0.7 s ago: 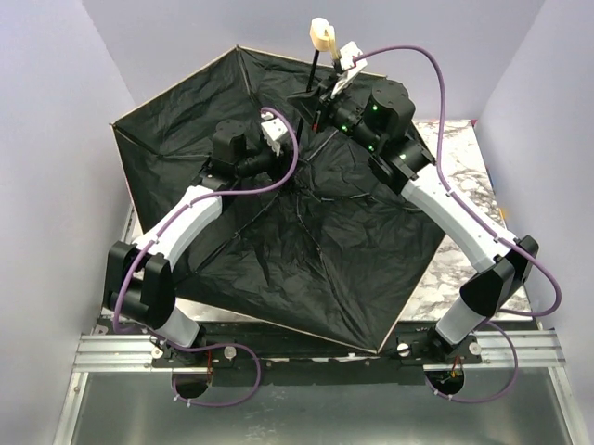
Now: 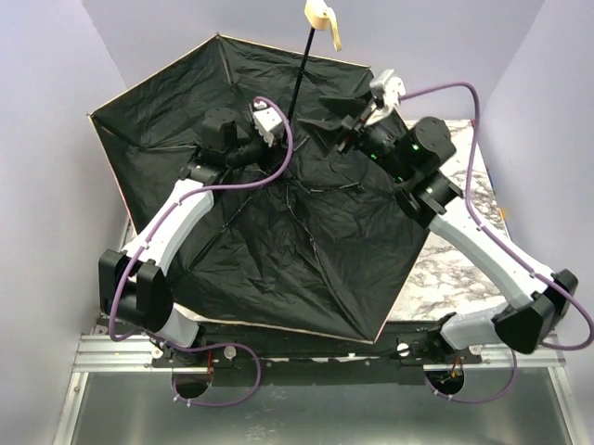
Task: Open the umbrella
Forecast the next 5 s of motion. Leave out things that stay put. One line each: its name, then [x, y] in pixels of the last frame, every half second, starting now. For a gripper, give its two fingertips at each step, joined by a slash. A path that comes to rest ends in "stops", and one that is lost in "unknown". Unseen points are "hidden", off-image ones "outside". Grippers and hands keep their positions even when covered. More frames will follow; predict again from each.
beige umbrella with black lining: [267, 182] [239, 147] [212, 112] [215, 93] [233, 87] [251, 89] [268, 96] [274, 96] [275, 92] [273, 91] [267, 87]
robot's left gripper: [292, 147]/[294, 150] [282, 119]/[284, 122] [266, 100]/[266, 103] [263, 89]/[263, 91] [265, 87]/[264, 88] [267, 81]/[267, 82] [267, 74]/[266, 76] [262, 66]/[261, 68] [261, 60]/[260, 62] [265, 52]/[264, 55] [249, 56]/[247, 61]
robot's right gripper: [299, 119]/[319, 98] [324, 144]/[348, 130] [331, 138]/[349, 123] [314, 186]/[322, 170] [310, 217]/[313, 209] [324, 236]/[325, 234] [325, 237]/[326, 236] [324, 236]/[324, 235] [320, 232]/[321, 231] [321, 227]/[321, 226] [313, 224]/[314, 223]

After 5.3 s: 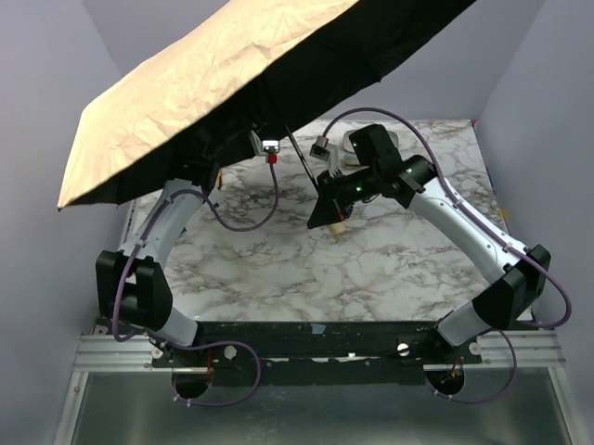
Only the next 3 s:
beige umbrella with black lining: [264, 83] [329, 51] [443, 51] [445, 95] [436, 142] [431, 160] [431, 160]
robot's left gripper: [259, 63]/[256, 72] [259, 85]/[258, 99] [229, 91]/[242, 120] [220, 109]/[243, 141] [202, 144]/[234, 168] [188, 176]/[222, 186] [178, 202]/[212, 217]
robot's right gripper: [309, 224]/[309, 223] [318, 193]/[320, 192] [386, 178]/[388, 178] [395, 199]/[397, 200] [381, 221]/[394, 224] [378, 224]/[405, 220] [394, 235]/[425, 214]

